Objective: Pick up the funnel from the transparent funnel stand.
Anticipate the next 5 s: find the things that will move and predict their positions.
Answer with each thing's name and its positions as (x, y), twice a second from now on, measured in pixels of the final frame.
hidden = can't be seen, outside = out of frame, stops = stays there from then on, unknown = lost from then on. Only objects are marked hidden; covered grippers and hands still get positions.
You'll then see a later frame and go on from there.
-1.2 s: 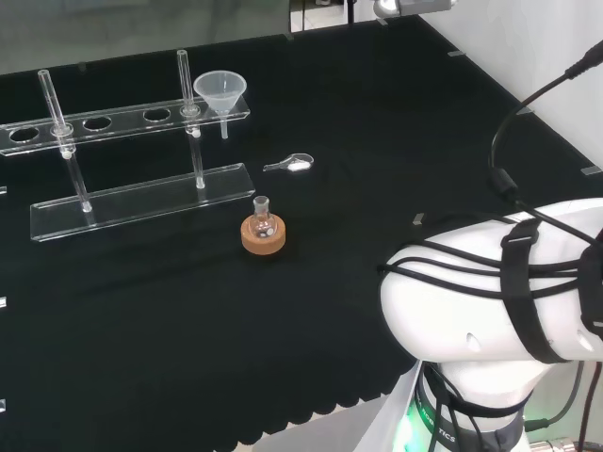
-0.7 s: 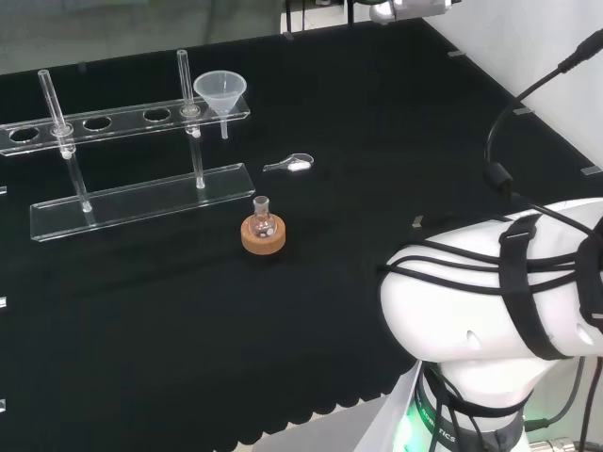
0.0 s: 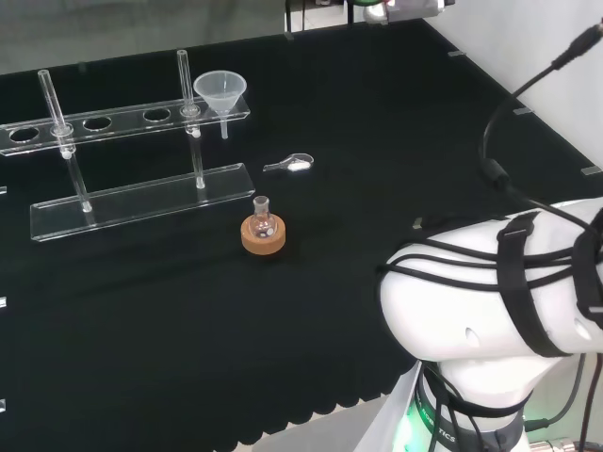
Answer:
robot's hand: outside outside outside outside (205, 3) (202, 42) (202, 61) (196, 69) (196, 80) (197, 88) (201, 94)

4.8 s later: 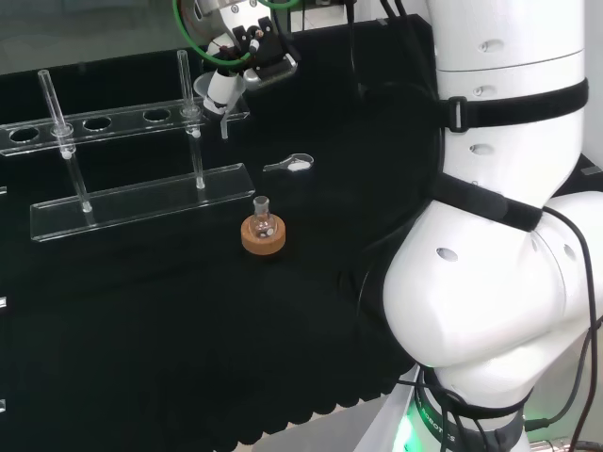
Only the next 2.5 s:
translucent plastic funnel: (220, 92) (220, 92) (220, 90) (219, 78) (222, 54) (226, 39)
robot's hand: (199, 91) (203, 91) (215, 92) (208, 83) (211, 56) (234, 41)

